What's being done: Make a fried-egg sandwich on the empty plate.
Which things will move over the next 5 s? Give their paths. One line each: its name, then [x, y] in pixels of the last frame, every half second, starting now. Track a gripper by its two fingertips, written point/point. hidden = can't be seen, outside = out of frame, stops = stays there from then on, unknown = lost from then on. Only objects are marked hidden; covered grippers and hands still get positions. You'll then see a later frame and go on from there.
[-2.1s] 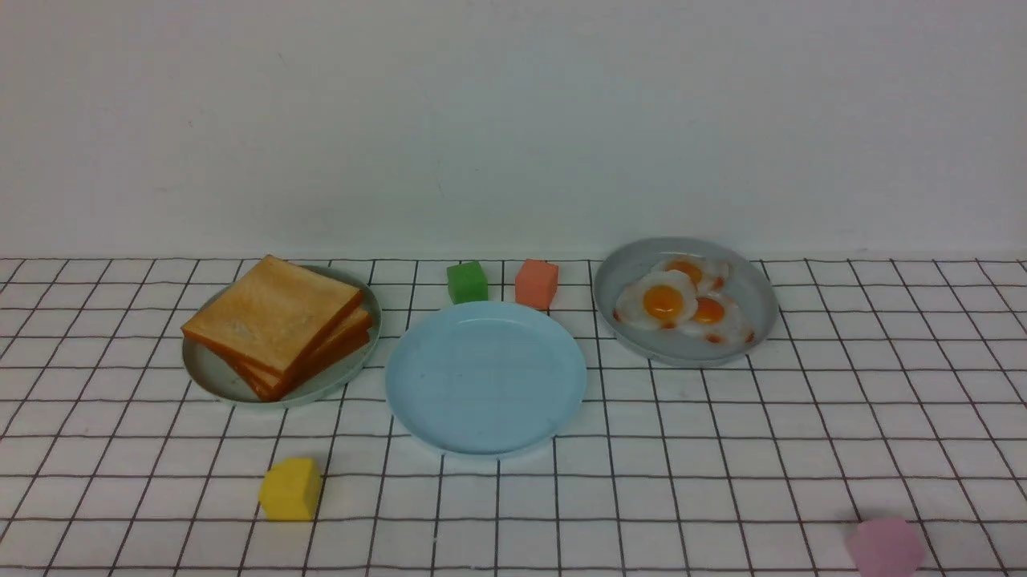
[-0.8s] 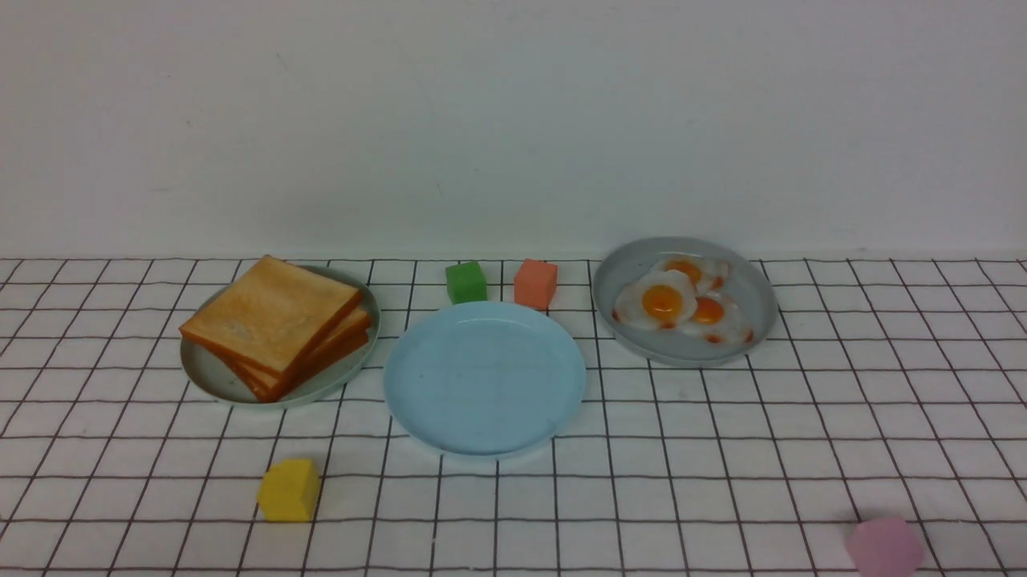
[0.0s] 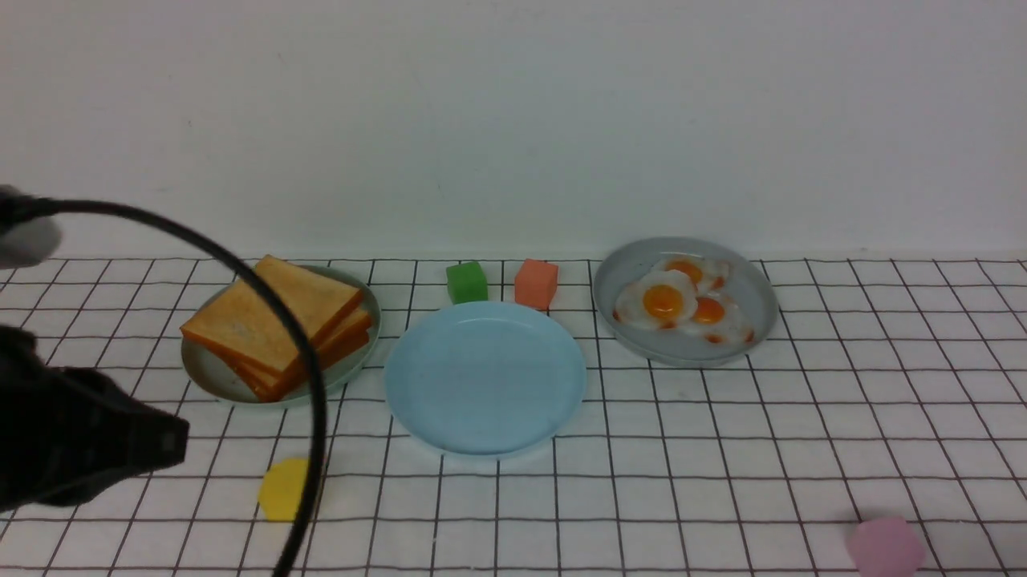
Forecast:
toast slice: [273, 316] [273, 316] [273, 316] [274, 316] [273, 317] [272, 317] [270, 316] [342, 341] [432, 372] [485, 386] [485, 386]
robot's left gripper: [173, 444]/[173, 444] [291, 390]/[291, 390] [312, 310]/[338, 318] [325, 308]/[361, 320] [325, 288]/[350, 294] [308, 292]/[350, 304] [316, 310]/[343, 319] [359, 261]/[364, 263] [542, 353]/[546, 355] [513, 334]/[560, 360] [442, 203]/[442, 203]
robot's right gripper: outside outside outside outside outside outside outside outside outside outside [864, 389]/[874, 388]

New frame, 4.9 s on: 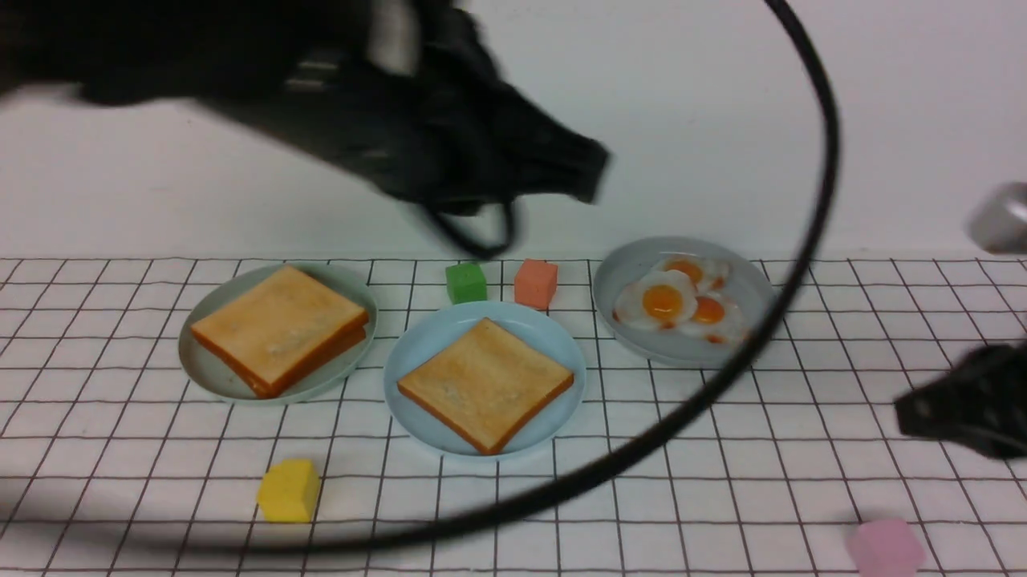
fried egg: [658, 300] [658, 300] [658, 300] [658, 300] [658, 300] [658, 300] [656, 300] [653, 301] [648, 301] [618, 309] [551, 328]
robot's left gripper: [505, 179]/[507, 179] [188, 423]/[188, 423] [147, 435]/[147, 435] [151, 410]/[151, 410] [165, 428]/[165, 428] [149, 408]/[149, 408] stops
robot's right gripper: [901, 418]/[911, 417] [783, 310]/[795, 309] [762, 316]/[774, 316] [702, 314]/[718, 315] [646, 290]/[669, 292] [686, 273]/[716, 279] [669, 266]/[703, 277] [659, 267]/[693, 276] [666, 276]/[684, 279] [679, 263]/[687, 264] [633, 192]/[640, 194]

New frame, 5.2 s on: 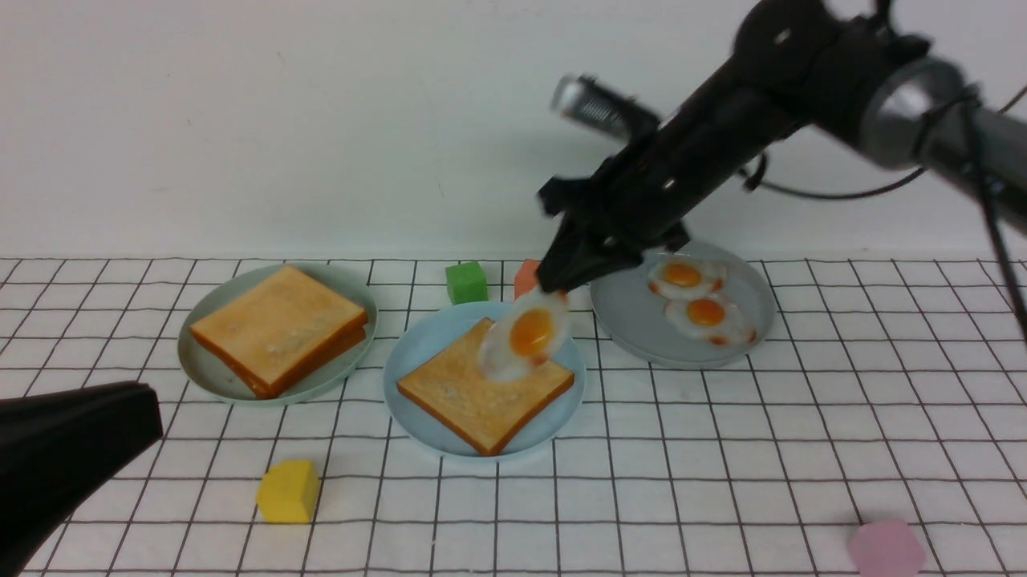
toast slice: [279, 327] [279, 327] [279, 327] [279, 327] [279, 327] [279, 327] [279, 326] [282, 299] [368, 297] [489, 357] [486, 362]
fried egg: [525, 335] [483, 354] [490, 365] [493, 372] [493, 372] [493, 372] [493, 372] [493, 372] [493, 372] hidden hidden
robot's left gripper: [146, 406]/[151, 409] [142, 417]/[149, 421] [139, 424]/[147, 429] [242, 477]/[242, 477] [289, 343]/[289, 343] [278, 331]/[308, 342] [276, 357]/[312, 376] [291, 351]/[294, 352] [423, 321]/[427, 323] [498, 388]/[501, 390] [486, 386]/[514, 409]
robot's right gripper: [542, 279]/[549, 281] [503, 306]/[511, 308] [515, 332]/[555, 340] [696, 218]/[709, 216] [817, 347]/[822, 345] [934, 432]/[942, 428] [942, 430]/[952, 425] [942, 438]/[955, 432] [980, 426]/[996, 419] outside outside

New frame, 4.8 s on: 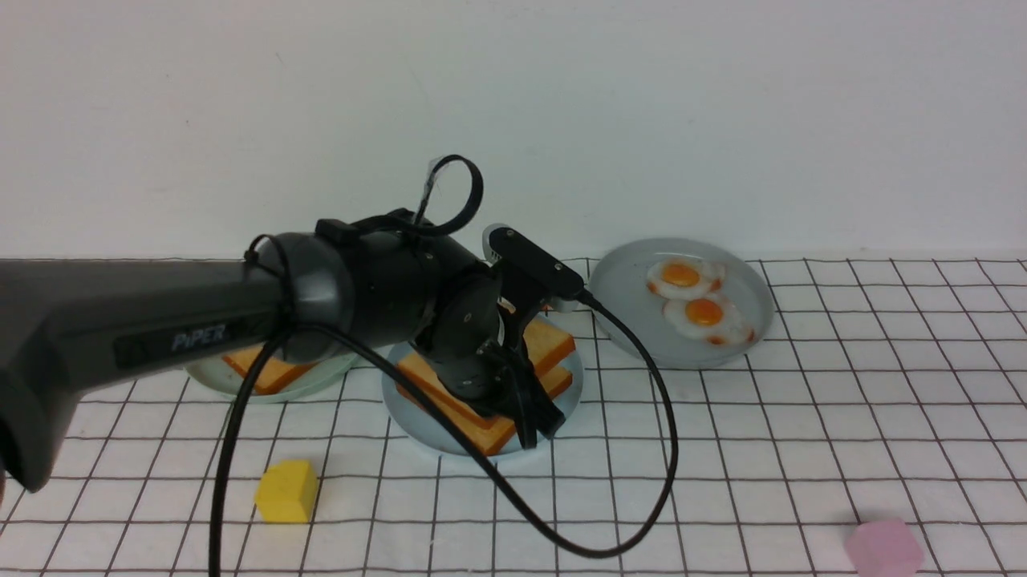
robot's left gripper: [498, 392]/[506, 399] [483, 347]/[523, 371] [317, 299]/[317, 299] [88, 540]/[88, 540] outside outside outside outside outside outside outside

